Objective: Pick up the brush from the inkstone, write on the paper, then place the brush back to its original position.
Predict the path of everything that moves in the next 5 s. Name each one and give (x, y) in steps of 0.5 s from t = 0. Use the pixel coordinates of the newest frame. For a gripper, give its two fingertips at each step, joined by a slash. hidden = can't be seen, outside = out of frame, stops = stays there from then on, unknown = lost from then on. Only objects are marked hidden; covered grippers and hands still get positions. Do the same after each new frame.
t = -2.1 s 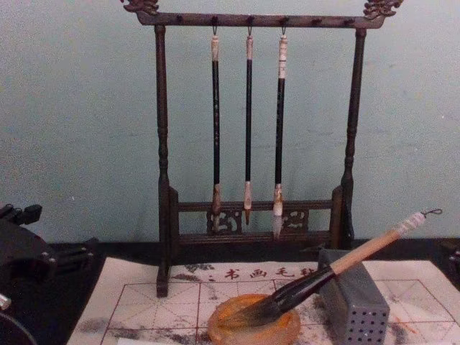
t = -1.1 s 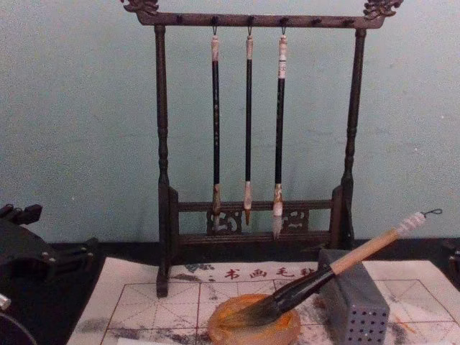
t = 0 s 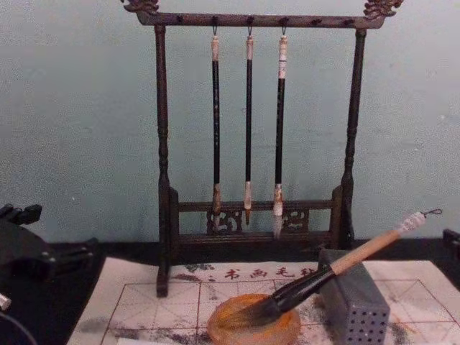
robot's right gripper: (450, 234)/outside (430, 232)/outside (406, 215)/(443, 241) (398, 203)/(424, 242) (390, 197)/(409, 241) (389, 199)/(407, 244) (389, 202)/(406, 247) (389, 201)/(406, 246) (390, 204)/(404, 243) (394, 215)/(401, 233) (397, 221)/(400, 229)

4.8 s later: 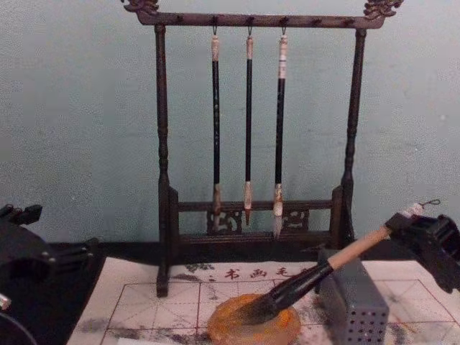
large calligraphy brush with wooden handle: (320, 270) (320, 270) (322, 259) (326, 251) (338, 250) (351, 266) (364, 282) (356, 304) (349, 320) (347, 325) (349, 327)
robot's right gripper: (397, 221)/(400, 229) (397, 221)/(400, 229) (404, 213)/(407, 222) (408, 203)/(410, 212) (425, 193)/(427, 202) (449, 194)/(450, 202) (457, 205)/(458, 213) (433, 226)/(435, 234) (422, 234)/(424, 241) (416, 240)/(419, 246) (415, 243)/(417, 249)

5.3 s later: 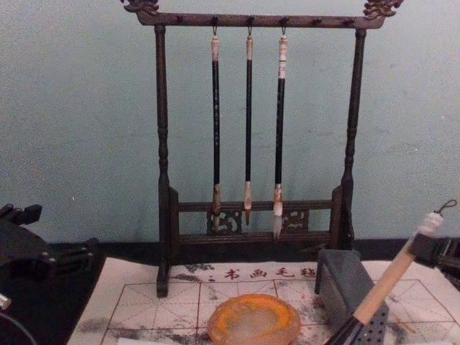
large calligraphy brush with wooden handle: (351, 328) (362, 325) (368, 314) (374, 304) (375, 293) (368, 286) (354, 278) (339, 268) (323, 258) (319, 262) (317, 267)
robot's right gripper: (418, 243)/(421, 249) (429, 242)/(432, 247) (442, 239)/(445, 245) (447, 230)/(450, 237) (452, 214)/(454, 221) (448, 214)/(450, 222) (437, 205)/(439, 213) (419, 199)/(422, 207) (398, 203)/(401, 211) (389, 208)/(393, 216) (391, 215)/(394, 222)

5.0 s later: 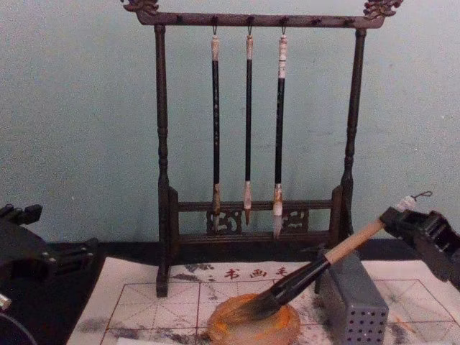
large calligraphy brush with wooden handle: (317, 267) (321, 271) (325, 274) stops
robot's right gripper: (391, 215)/(394, 222) (397, 222)/(400, 229) (406, 229)/(410, 237) (408, 230)/(411, 237) (407, 230)/(410, 237) (403, 224)/(411, 241) (398, 213)/(415, 251) (398, 211)/(417, 253) (416, 221)/(442, 254) (454, 253)/outside (457, 260)/outside

